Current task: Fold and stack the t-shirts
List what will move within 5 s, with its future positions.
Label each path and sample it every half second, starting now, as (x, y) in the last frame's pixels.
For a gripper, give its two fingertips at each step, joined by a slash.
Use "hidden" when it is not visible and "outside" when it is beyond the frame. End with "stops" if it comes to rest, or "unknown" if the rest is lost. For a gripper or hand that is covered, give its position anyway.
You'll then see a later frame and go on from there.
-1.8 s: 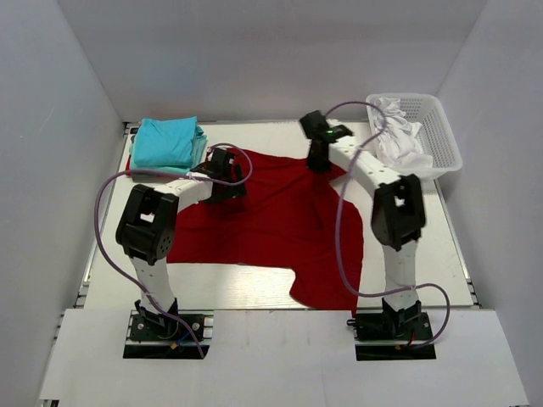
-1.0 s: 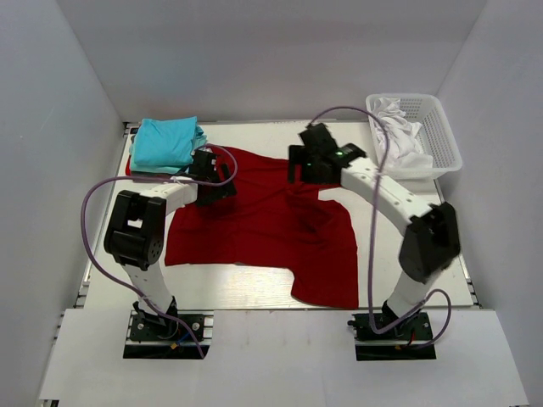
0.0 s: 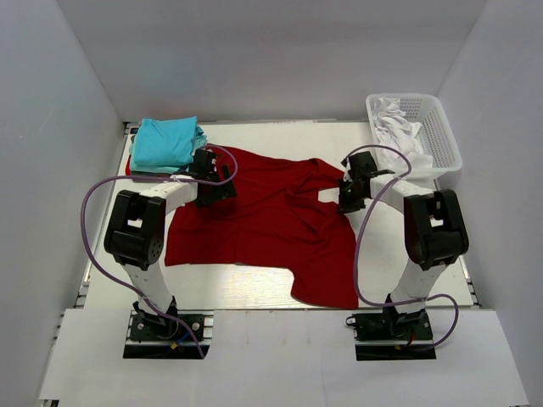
robot's right gripper: (340, 212)/(340, 212) (318, 204)/(318, 204) (274, 256)/(274, 256) (261, 230)/(283, 222) (283, 207)/(300, 204) (285, 216)/(299, 215) (283, 215)/(290, 215) (284, 214)/(288, 214) (285, 211)/(285, 211) (309, 210)/(309, 210) (353, 207)/(353, 207)

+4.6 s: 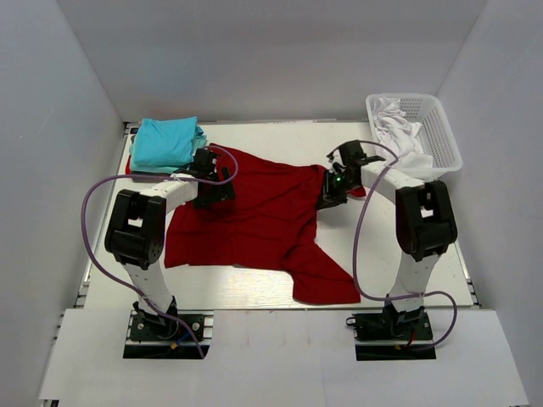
red t-shirt: (260, 220) (266, 219) (271, 216) (274, 215) (274, 215) (275, 215) (278, 216) (282, 216) (283, 216) (284, 216) (286, 206)
robot's left gripper: (207, 205)/(231, 198) (207, 204)/(231, 198) (207, 202)/(231, 198) (209, 202)/(233, 197) (210, 203)/(234, 198) (210, 203)/(234, 198) (207, 203)/(231, 199) (202, 206)/(227, 201) (209, 185)/(233, 180) (218, 173)/(241, 169) (218, 161)/(241, 157)
robot's right gripper: (316, 208)/(316, 208) (358, 206)/(358, 206) (385, 201)/(385, 201) (364, 198)/(389, 201) (316, 216)/(341, 212) (347, 237)/(373, 234) (377, 251)/(404, 259) (380, 255)/(407, 267) (348, 209)/(373, 216) (334, 189)/(357, 193) (324, 160)/(346, 162)

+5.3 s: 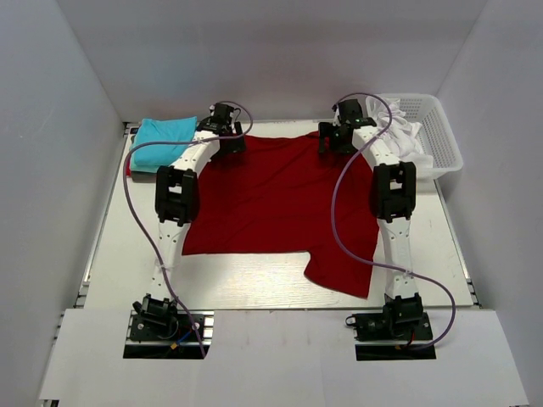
robot's left gripper: (218, 156)/(240, 152) (207, 154)/(233, 147) (184, 230)/(208, 216) (173, 261)/(193, 244) (186, 246)/(186, 246) (188, 246)/(188, 246) (188, 246)/(188, 246) (187, 249)/(187, 249) (188, 253)/(188, 253) (187, 260)/(187, 260) (191, 244)/(191, 244)
robot's right gripper: (319, 154)/(340, 154) (319, 144)/(344, 141) (337, 206)/(361, 210) (343, 269)/(368, 279) (347, 270)/(372, 282) (351, 282)/(376, 291) (343, 281)/(365, 292) (351, 286)/(358, 289) (359, 277)/(359, 277) (360, 285)/(360, 285) (367, 246)/(367, 246)

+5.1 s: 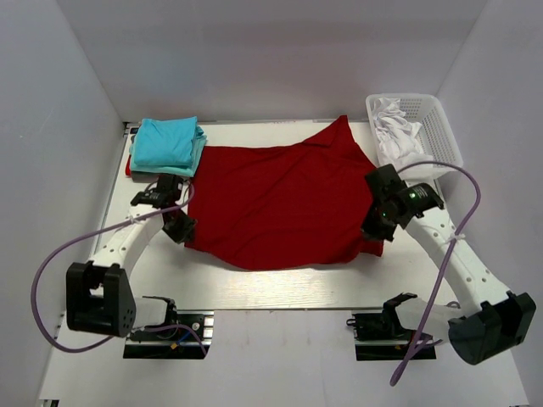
red t-shirt: (287, 201) (288, 190) (288, 186) (288, 185) (288, 185) (288, 185) (288, 185) (286, 208) (284, 228) stops
robot's left gripper: (192, 238)/(192, 238) (192, 216)/(192, 216) (191, 205)/(191, 205) (188, 203)/(188, 203) (181, 207)/(197, 188) (192, 196)/(210, 177) (204, 216)/(223, 200) (193, 241)/(214, 224) (177, 249)/(201, 231) (172, 222)/(195, 205) (170, 222)/(193, 205)
robot's right gripper: (366, 237)/(366, 237) (371, 192)/(371, 192) (372, 182)/(372, 182) (368, 170)/(368, 170) (344, 158)/(356, 162) (343, 180)/(367, 188) (338, 204)/(360, 214) (345, 237)/(365, 249) (338, 240)/(359, 251) (321, 246)/(342, 254) (315, 245)/(335, 253)

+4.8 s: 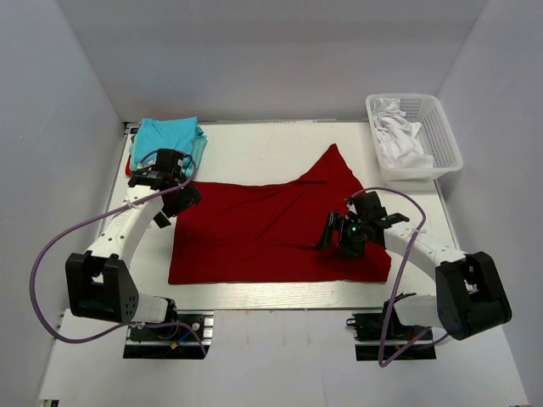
robot's left gripper: (170, 222)/(193, 205) (170, 222)/(193, 204) (170, 226)/(193, 209) (173, 227)/(196, 211) (173, 227)/(197, 211) (174, 228)/(197, 211) (172, 213)/(195, 199) (176, 197)/(197, 188) (180, 191)/(197, 182) (190, 187)/(190, 187) (189, 189)/(189, 189)
robot's right gripper: (316, 248)/(337, 255) (306, 220)/(324, 229) (311, 195)/(334, 205) (320, 230)/(342, 238) (309, 221)/(330, 230) (300, 194)/(320, 203) (313, 158)/(336, 164) (323, 160)/(346, 167) (324, 159)/(346, 166) (319, 153)/(338, 159) (322, 153)/(330, 156)

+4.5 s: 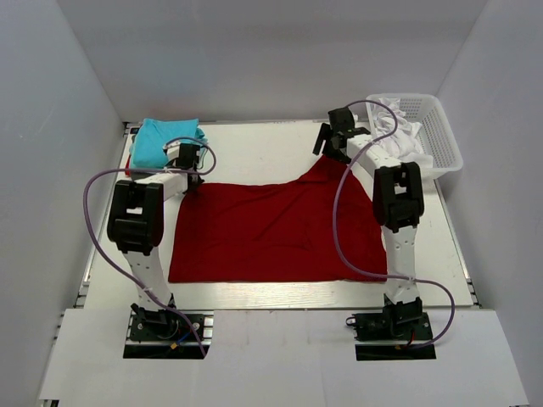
red t-shirt: (284, 228) (284, 228) (284, 228) (284, 228) (284, 228) (284, 228) (284, 229) (281, 233) (280, 241) (282, 245) (283, 247)
robot's left gripper: (190, 186)/(190, 186) (189, 189)/(189, 189) (187, 191)/(193, 187) (182, 189)/(198, 181) (188, 193)/(202, 186) (198, 197)/(198, 197) (192, 183)/(192, 183) (189, 189)/(189, 189) (184, 204)/(184, 204) (180, 218)/(180, 218) (164, 263)/(182, 240)
robot's right gripper: (319, 154)/(339, 160) (320, 153)/(332, 157) (325, 155)/(325, 155) (323, 156)/(323, 156) (325, 160)/(325, 160) (324, 161)/(324, 161) (330, 144)/(330, 144) (351, 177)/(351, 177) (360, 208)/(360, 208) (361, 223)/(361, 223) (350, 257)/(372, 271)

